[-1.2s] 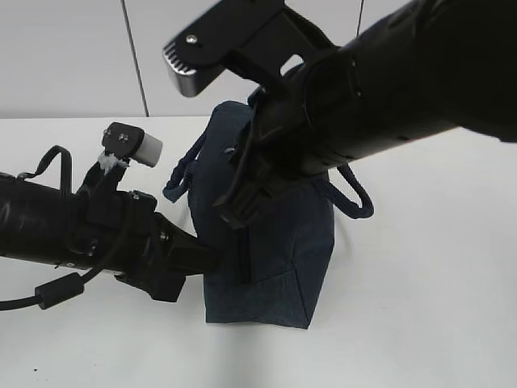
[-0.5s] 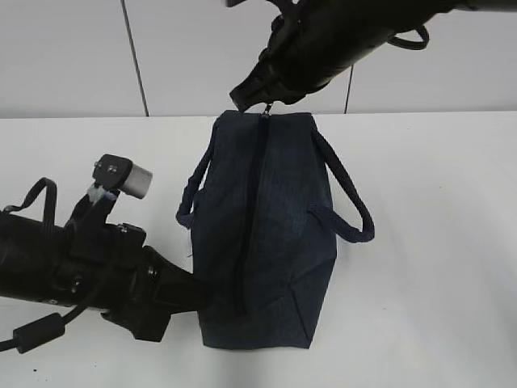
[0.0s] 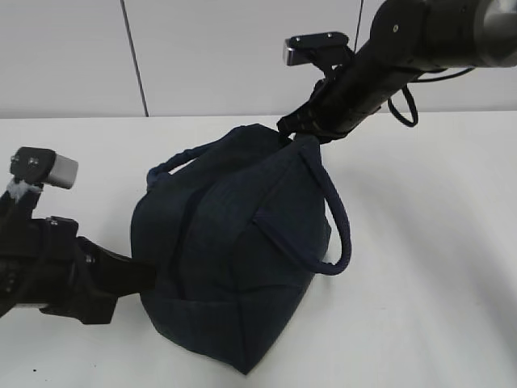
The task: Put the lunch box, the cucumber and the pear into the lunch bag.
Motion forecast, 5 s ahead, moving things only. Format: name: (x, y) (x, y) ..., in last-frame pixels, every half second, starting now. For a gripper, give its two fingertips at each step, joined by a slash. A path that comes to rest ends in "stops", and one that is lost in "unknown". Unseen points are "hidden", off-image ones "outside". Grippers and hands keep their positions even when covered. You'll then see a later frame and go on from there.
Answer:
dark blue lunch bag: (235, 246) (222, 247) (229, 249) (236, 251) stops
robot's left gripper: (153, 278)/(154, 279) (125, 268)/(141, 274) (73, 322)/(95, 331) outside outside stops
robot's right gripper: (302, 143)/(303, 143) (295, 144)/(312, 140) (338, 118)/(374, 111) (400, 73)/(447, 67) outside outside stops

